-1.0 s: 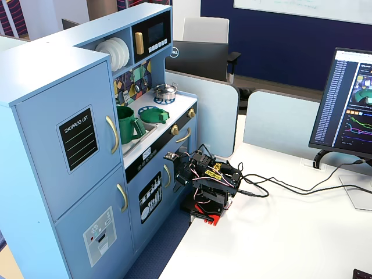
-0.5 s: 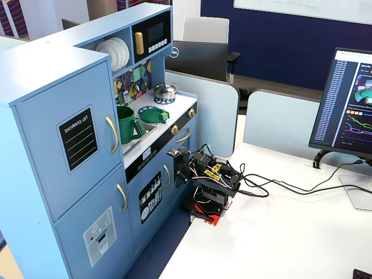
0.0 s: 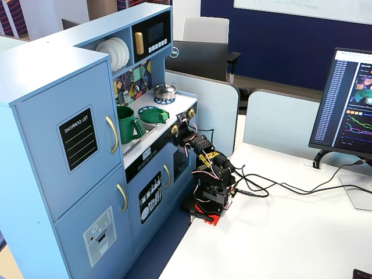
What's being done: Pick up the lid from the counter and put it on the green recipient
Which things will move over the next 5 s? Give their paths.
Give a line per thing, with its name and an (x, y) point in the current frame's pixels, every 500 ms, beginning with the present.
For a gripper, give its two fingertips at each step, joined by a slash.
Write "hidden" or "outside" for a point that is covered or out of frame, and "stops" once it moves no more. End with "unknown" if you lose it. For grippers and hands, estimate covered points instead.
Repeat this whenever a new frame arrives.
green lid with block handle: (154, 115) (154, 115) (154, 115) (153, 114) (141, 101) (130, 100) (124, 107) (123, 109) stops
black robot gripper: (174, 145)/(177, 143) (160, 121)/(166, 120) (159, 119)/(164, 116) (158, 116)/(163, 112) (147, 102)/(152, 98) (136, 100)/(142, 96) (130, 106)/(135, 102) (128, 109)/(134, 105) (129, 111)/(135, 104) (138, 125)/(144, 118) (159, 160)/(163, 156)

